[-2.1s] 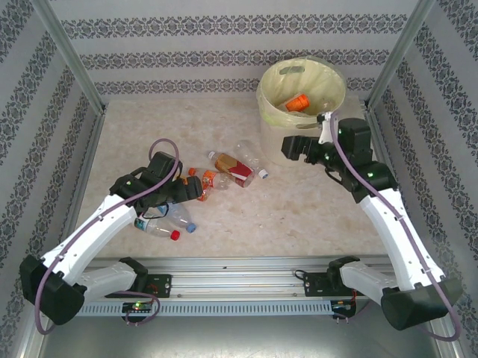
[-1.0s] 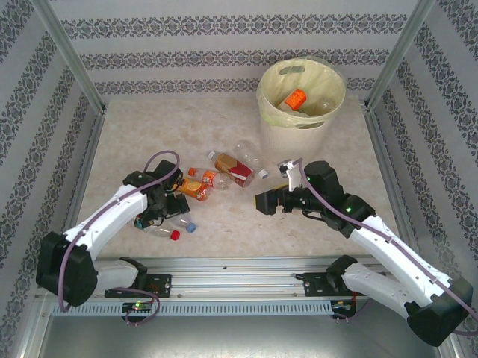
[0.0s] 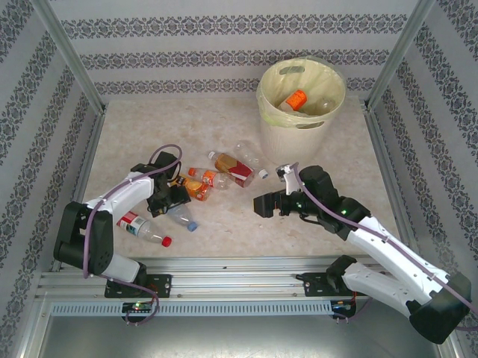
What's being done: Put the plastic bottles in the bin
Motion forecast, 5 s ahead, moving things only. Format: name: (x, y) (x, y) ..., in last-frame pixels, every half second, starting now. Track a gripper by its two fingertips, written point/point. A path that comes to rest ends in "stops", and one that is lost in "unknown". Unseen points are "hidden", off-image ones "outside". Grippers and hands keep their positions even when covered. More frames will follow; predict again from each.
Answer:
blue-capped water bottle: (173, 210) (181, 199) (203, 175) (213, 173) (220, 173) (226, 172) (257, 143) (308, 83) (303, 91) (297, 100) (298, 103)
robot's left gripper: (164, 211)/(184, 202) (173, 199)/(189, 189) (196, 182)/(208, 172) (207, 180)/(219, 169) (210, 177)/(222, 166) (213, 176)/(228, 161) (217, 157)/(229, 150) (207, 165)/(222, 166) (201, 170)/(218, 172) (198, 171)/(217, 172) (195, 176)/(216, 177)
robot's right gripper: (253, 201)/(272, 194) (245, 205)/(261, 202) (228, 204)/(241, 203) (224, 200)/(235, 201) (227, 199)/(234, 200) (234, 198)/(240, 198) (265, 178)/(271, 178) (308, 120)/(315, 121) (312, 104)/(319, 106) (312, 103)/(332, 108) (308, 127)/(329, 132)

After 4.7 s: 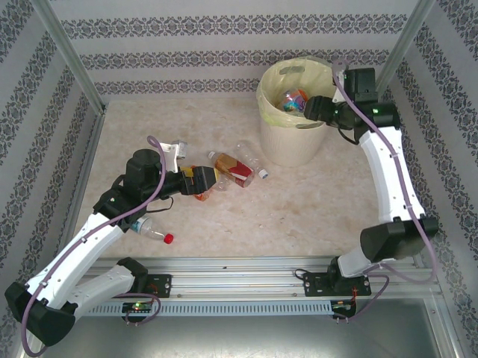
clear unlabelled bottle with white cap: (251, 158) (251, 158) (251, 158) (251, 158) (250, 158) (251, 158) (253, 151) (255, 144) (270, 115) (291, 82) (288, 94)
robot's left gripper: (197, 172)/(217, 172) (195, 178)/(216, 180) (190, 183)/(212, 186) (189, 187)/(212, 189) (190, 188)/(212, 189) (189, 188)/(211, 190) (187, 189)/(210, 189) stops
robot's right gripper: (311, 108)/(333, 113) (291, 152)/(312, 153) (266, 181)/(282, 177) (263, 179)/(276, 173) (260, 176)/(271, 170) (259, 175)/(269, 170) (262, 174)/(268, 171) (262, 168)/(269, 164) (271, 143)/(279, 140) (296, 108)/(306, 106) (294, 105)/(311, 102)

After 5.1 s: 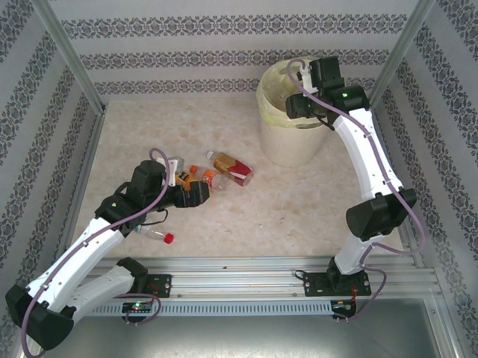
clear soda bottle with orange cap: (211, 177) (211, 177) (211, 177) (211, 177) (211, 177) (211, 177) (208, 177) (205, 177) (205, 178) (206, 176) (209, 163)
robot's left gripper: (185, 189)/(208, 189) (186, 188)/(210, 187) (183, 183)/(208, 181) (176, 185)/(199, 191) (177, 192)/(198, 199) (176, 194)/(198, 199) (174, 198)/(197, 199) (174, 203)/(197, 203) stops
robot's right gripper: (293, 105)/(312, 102) (290, 120)/(311, 116) (268, 163)/(286, 157) (233, 175)/(249, 167) (216, 179)/(227, 171) (212, 179)/(222, 170) (212, 185)/(223, 175) (211, 188)/(222, 177) (209, 190)/(222, 178) (211, 188)/(221, 180) (213, 178)/(223, 170)

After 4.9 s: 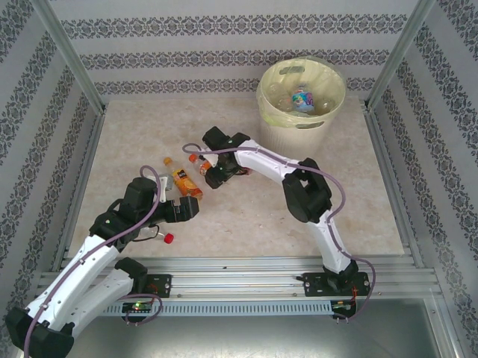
clear soda bottle with orange cap: (207, 169) (217, 141) (267, 99) (293, 89) (316, 94) (320, 108) stops
robot's left gripper: (174, 205)/(197, 203) (177, 204)/(199, 202) (177, 203)/(199, 201) (174, 200)/(196, 196) (170, 199)/(194, 195) (169, 199)/(195, 196) (165, 202)/(191, 196) (174, 203)/(197, 192) (181, 201)/(202, 189) (186, 198)/(201, 188) (187, 198)/(199, 191)
robot's right gripper: (213, 182)/(222, 174) (222, 158)/(234, 150) (264, 119)/(279, 114) (300, 95)/(316, 95) (310, 95)/(330, 96) (311, 98)/(335, 99) (273, 153)/(297, 147) (252, 193)/(274, 185) (253, 195)/(275, 188) (257, 202)/(279, 196) (257, 203)/(279, 197)

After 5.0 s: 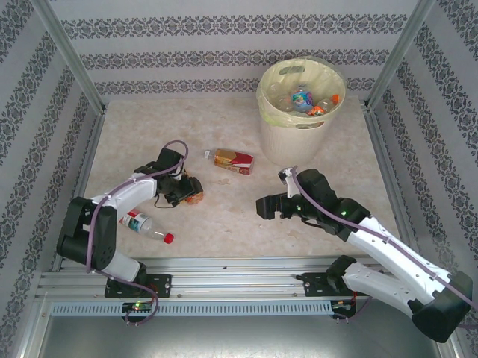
orange juice bottle with yellow-orange cap: (187, 181) (202, 179) (217, 188) (223, 187) (238, 175) (256, 161) (274, 147) (297, 103) (306, 71) (304, 74) (301, 87)
robot's left gripper: (187, 198)/(199, 191) (194, 199)/(206, 196) (209, 211)/(222, 213) (212, 210)/(225, 213) (213, 208)/(226, 212) (206, 202)/(228, 207) (209, 190)/(230, 196) (208, 188)/(229, 195) (206, 188)/(228, 194) (203, 190)/(225, 196) (202, 190)/(225, 197)
robot's right gripper: (257, 203)/(279, 197) (242, 192)/(263, 194) (220, 171)/(237, 176) (216, 171)/(231, 178) (217, 171)/(227, 175) (227, 167)/(237, 170) (266, 139)/(277, 139) (299, 81)/(313, 83) (303, 45)/(317, 48) (298, 65)/(315, 67) (283, 74)/(309, 74)

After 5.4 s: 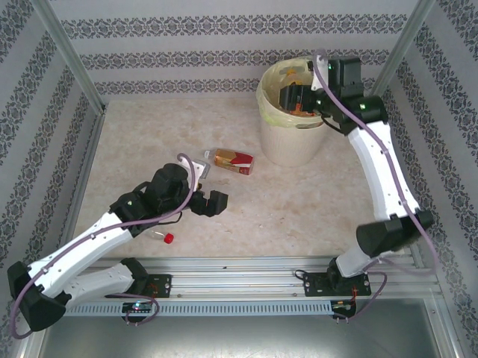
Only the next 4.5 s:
bottle with red and gold label: (230, 161) (230, 161) (230, 161) (232, 161) (239, 164) (247, 172) stops
robot's left gripper: (202, 186)/(226, 196) (209, 170)/(233, 183) (210, 150)/(234, 157) (219, 148)/(241, 152) (226, 159)/(246, 162) (230, 182)/(250, 187) (225, 181)/(247, 191) (227, 179)/(248, 191) (226, 182)/(248, 192) (229, 182)/(253, 186)
robot's right gripper: (283, 94)/(308, 94) (275, 154)/(298, 154) (281, 180)/(302, 181) (280, 192)/(299, 193) (279, 193)/(299, 195) (279, 194)/(299, 196) (279, 196)/(299, 198) stops

